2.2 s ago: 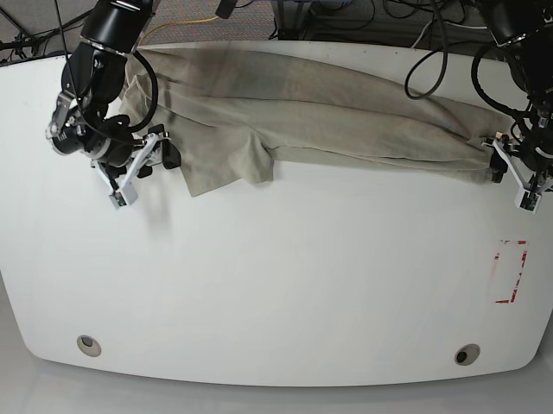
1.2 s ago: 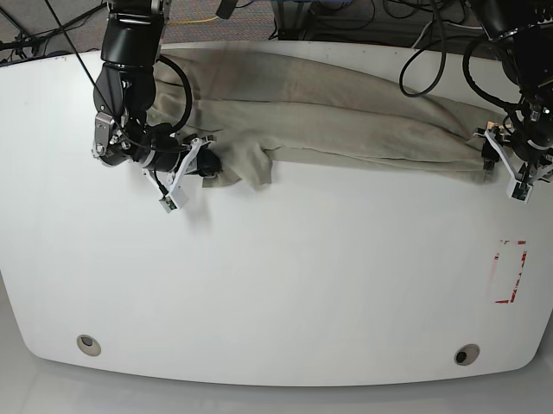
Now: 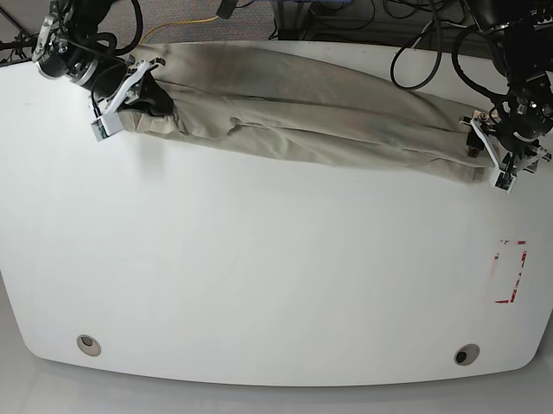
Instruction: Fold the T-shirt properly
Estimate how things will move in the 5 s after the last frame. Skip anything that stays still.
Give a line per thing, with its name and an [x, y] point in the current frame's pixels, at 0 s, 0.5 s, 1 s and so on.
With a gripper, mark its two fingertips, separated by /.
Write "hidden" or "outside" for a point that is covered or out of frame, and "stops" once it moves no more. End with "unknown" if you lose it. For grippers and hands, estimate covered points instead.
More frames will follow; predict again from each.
beige T-shirt: [294, 110] [287, 107] [280, 108] [274, 121] [275, 136] [276, 141] [274, 139] [271, 139] [264, 140] [253, 141] [239, 140]
robot's left gripper: [502, 176]/[475, 165] [503, 179]/[476, 168] [461, 185]/[433, 172] [478, 155]/[452, 145] [484, 154]/[458, 145] [519, 157]/[484, 154] [492, 143]/[461, 144] [471, 153]/[446, 155] [450, 158]/[446, 158] [393, 168]/[388, 165] [316, 170]/[312, 166]
robot's right gripper: [167, 115]/[166, 116] [156, 85]/[138, 93] [172, 110]/[151, 120] [178, 102]/[166, 106] [175, 147]/[164, 151] [171, 148]/[159, 151] [171, 142]/[159, 146] stops

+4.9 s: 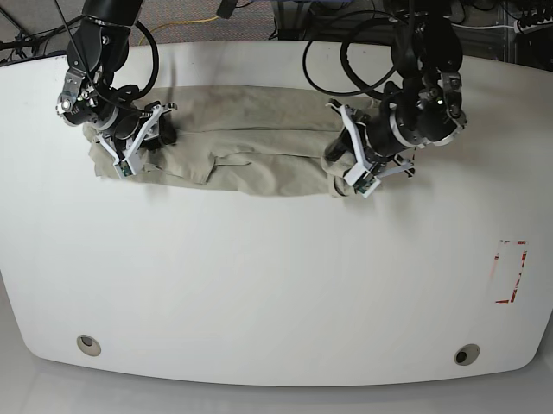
beige T-shirt: [242, 141] [228, 140] [228, 139] [229, 139] [229, 138] [230, 138] [236, 139] [226, 149] [256, 154] [277, 156] [288, 160]
robot's left gripper: [333, 171]/[329, 168] [287, 165]/[283, 160] [259, 162]/[248, 144] [306, 188]/[291, 172] [361, 164]/[346, 153] [364, 157]/[349, 146] [366, 156]/[351, 145] [369, 157]/[354, 147] [377, 156]/[362, 146] [378, 156]/[364, 146] [367, 155]/[353, 144]
robot's right gripper: [171, 139]/[159, 142] [171, 139]/[159, 142] [175, 139]/[163, 143] [161, 140]/[148, 144] [99, 146]/[68, 138] [98, 138]/[77, 126] [127, 137]/[122, 135] [100, 157]/[96, 156] [167, 156]/[163, 157] [243, 155]/[239, 156] [275, 168]/[273, 169]

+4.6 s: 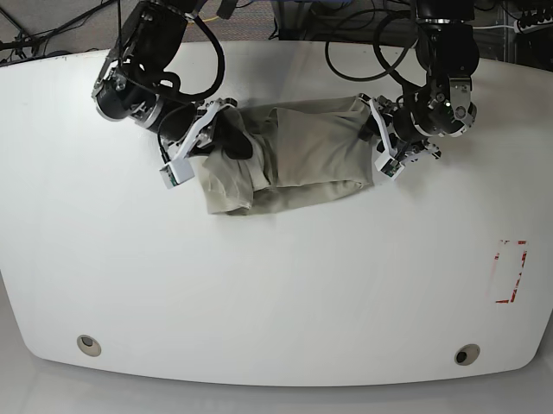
beige T-shirt: [281, 156] [290, 160] [295, 169] [291, 174] [289, 174] [288, 173] [287, 172] [288, 172] [302, 173] [313, 172] [319, 170]
robot's left gripper: [379, 156]/[364, 146] [366, 154]/[351, 143] [362, 158]/[348, 148] [357, 158]/[342, 147] [359, 164]/[343, 154] [433, 197]/[416, 191] [365, 201]/[348, 187] [359, 196]/[344, 183] [375, 208]/[361, 197] [375, 232]/[361, 220] [366, 244]/[350, 230]
robot's right gripper: [245, 157]/[242, 159] [276, 175]/[274, 176] [323, 178]/[320, 180] [313, 175]/[296, 184] [330, 168]/[304, 193] [295, 177]/[268, 200] [267, 208]/[254, 217] [266, 234]/[256, 240] [262, 227]/[251, 234] [252, 195]/[241, 203] [261, 203]/[250, 213]

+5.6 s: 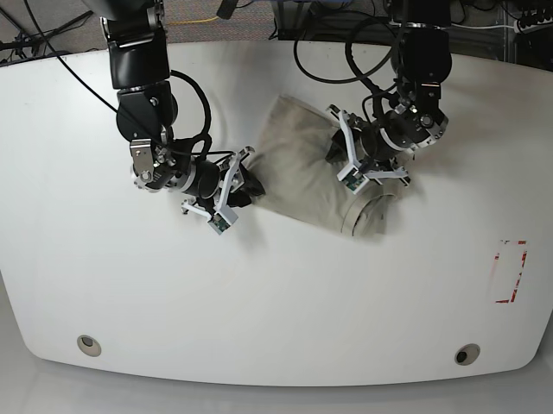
beige T-shirt: [323, 170] [361, 186] [366, 192] [369, 194] [379, 195] [431, 189] [503, 175] [542, 152] stops
robot's left gripper: [350, 184]/[335, 171] [411, 220]/[396, 209] [406, 245]/[386, 235] [388, 239]/[348, 232] [386, 216]/[350, 209] [449, 209]/[415, 199] [517, 192]/[489, 178] outside/[537, 162] [531, 233]/[502, 221] [456, 213]/[423, 200] [430, 127]/[398, 116]
robot's right gripper: [261, 196]/[250, 204] [270, 164]/[260, 173] [303, 157]/[292, 167] [248, 181]/[237, 189] [202, 191]/[190, 197] [182, 195]/[170, 199] [180, 193]/[169, 197] [181, 192]/[169, 197] [174, 190]/[161, 195] [167, 180]/[154, 186] [166, 122]/[153, 127]

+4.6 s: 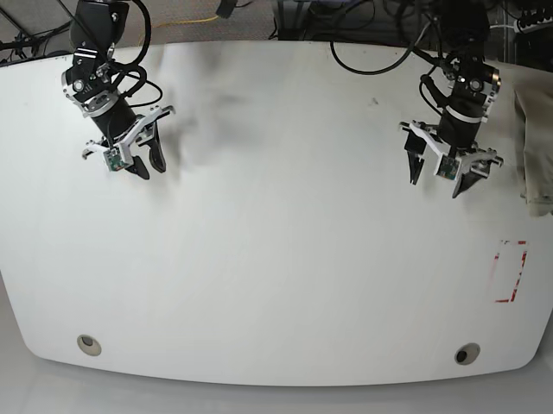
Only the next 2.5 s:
robot's left gripper: [453, 199]/[419, 187] [425, 108]/[393, 97] [423, 46]/[394, 36] [421, 8]/[397, 2] [409, 10]/[387, 7] [402, 12]/[381, 10]
robot's right gripper: [163, 174]/[150, 179] [169, 108]/[156, 113] [179, 44]/[166, 48] outside outside outside/[184, 0]

